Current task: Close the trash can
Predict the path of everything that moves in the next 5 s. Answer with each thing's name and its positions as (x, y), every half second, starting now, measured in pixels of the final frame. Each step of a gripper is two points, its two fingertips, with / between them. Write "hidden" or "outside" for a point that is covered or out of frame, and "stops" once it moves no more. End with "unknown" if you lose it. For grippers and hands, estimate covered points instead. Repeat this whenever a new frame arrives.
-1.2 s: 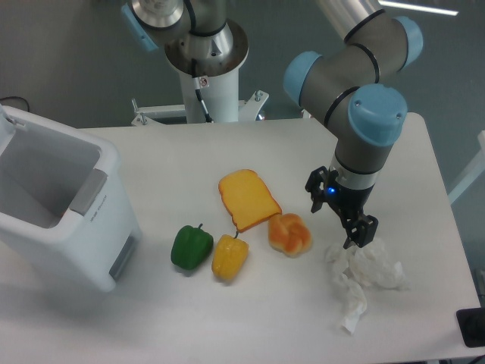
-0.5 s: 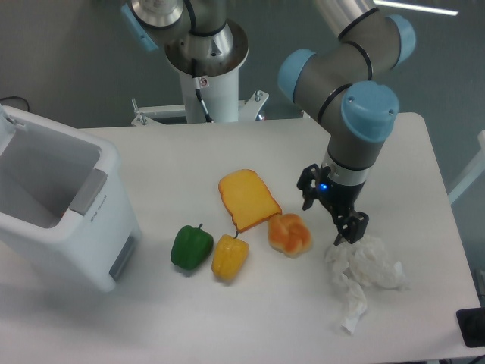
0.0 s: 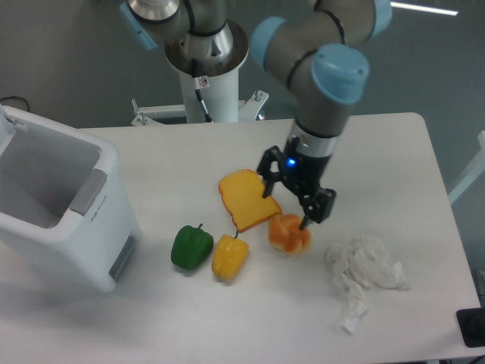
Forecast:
white trash can lid: (4, 130) (4, 130) (4, 130) (4, 130) (4, 130) (4, 130) (4, 130) (4, 130) (4, 130) (4, 121) (6, 119)
gripper: (303, 226)/(270, 196) (234, 199)/(195, 172) (177, 129)/(138, 102) (91, 114)/(57, 81) (39, 89)/(8, 52) (9, 76)/outside outside outside outside (27, 112)/outside (57, 140)/(4, 109)

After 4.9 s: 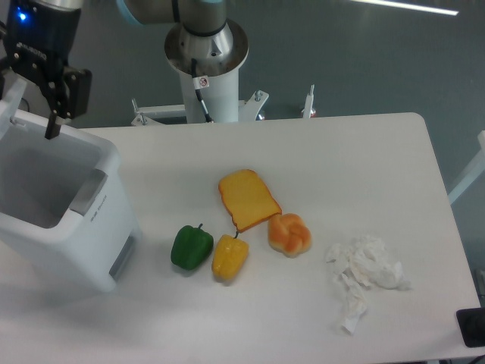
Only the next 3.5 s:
white trash can lid: (5, 114) (9, 136) (18, 158) (27, 166) (31, 169) stops
gripper: (53, 135)/(0, 103) (76, 163)/(25, 136) (91, 182)/(41, 155) (116, 195)/(67, 172) (119, 200)/(71, 177) (122, 207)/(74, 184) (137, 203)/(83, 182) (293, 221)/(241, 201)

